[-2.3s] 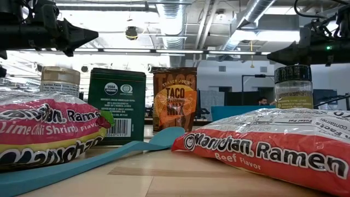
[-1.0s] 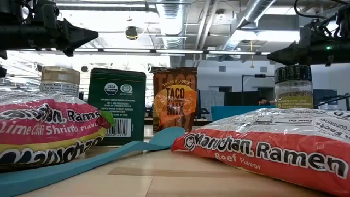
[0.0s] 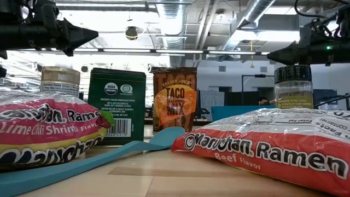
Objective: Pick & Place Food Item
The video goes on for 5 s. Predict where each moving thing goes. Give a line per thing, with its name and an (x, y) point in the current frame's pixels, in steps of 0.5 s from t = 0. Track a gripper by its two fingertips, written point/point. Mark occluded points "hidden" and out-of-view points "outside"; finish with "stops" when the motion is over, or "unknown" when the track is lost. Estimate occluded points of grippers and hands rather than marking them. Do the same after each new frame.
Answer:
robot's left gripper: (98, 33)/(98, 32) (91, 10)/(91, 10) stops
robot's right gripper: (267, 56)/(267, 56) (286, 7)/(286, 8) (277, 13)/(277, 13) (278, 30)/(278, 30) (286, 60)/(286, 60) (323, 79)/(323, 79) (317, 84)/(317, 84) (295, 88)/(295, 88) (274, 75)/(274, 75) (272, 53)/(272, 53) (275, 48)/(275, 48)

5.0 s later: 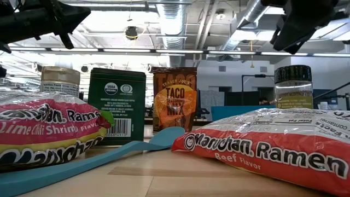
robot's right gripper: (275, 48)/(275, 48) (261, 47)/(258, 55) (263, 60)/(256, 79) (276, 68)/(268, 85) (285, 70)/(275, 86) (292, 74)/(283, 87) (298, 107)/(287, 111) (296, 104)/(286, 109) (294, 105)/(287, 108) stops

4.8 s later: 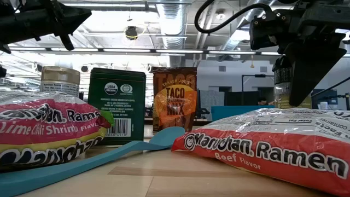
spice jar with black lid: (293, 108) (292, 107) (285, 98) (259, 57) (230, 32) (224, 55) (230, 71) (229, 83) (229, 96) (230, 108) (228, 111)
robot's right gripper: (293, 105)/(286, 108) (293, 105)/(286, 108) (290, 103)/(282, 107) (258, 52)/(251, 61) (228, 33)/(225, 36) (221, 59)/(222, 58) (225, 74)/(228, 74) (226, 86)/(231, 88) (225, 95)/(230, 97) (225, 107)/(230, 108) (223, 109)/(228, 110)

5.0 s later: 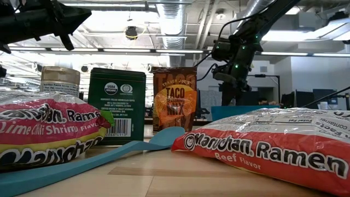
robot's right gripper: (223, 109)/(228, 110) (223, 109)/(229, 110) (222, 108)/(229, 110) (222, 109)/(229, 110) (223, 108)/(230, 109) (219, 97)/(226, 99) (215, 90)/(222, 93) (206, 81)/(213, 84) (198, 73)/(202, 78) (181, 55)/(183, 62) (171, 41)/(173, 50)

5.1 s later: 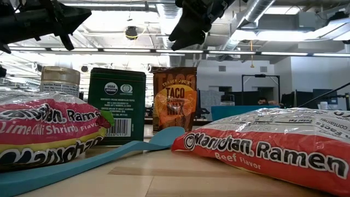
robot's left gripper: (92, 12)/(92, 12) (92, 12)/(92, 12) (92, 12)/(92, 12) (92, 12)/(92, 12) (92, 12)/(92, 12) (92, 12)/(92, 12) (92, 12)/(92, 12) (92, 12)/(92, 12) (94, 15)/(94, 15) (100, 25)/(100, 24) (104, 32)/(104, 32)
robot's right gripper: (170, 40)/(172, 49) (167, 39)/(171, 49) (167, 37)/(171, 48) (165, 35)/(169, 44) (163, 47)/(168, 53) (163, 48)/(169, 55) (159, 41)/(165, 51) (152, 23)/(158, 34) (146, 60)/(153, 68) (159, 76)/(165, 81) (159, 75)/(164, 79)

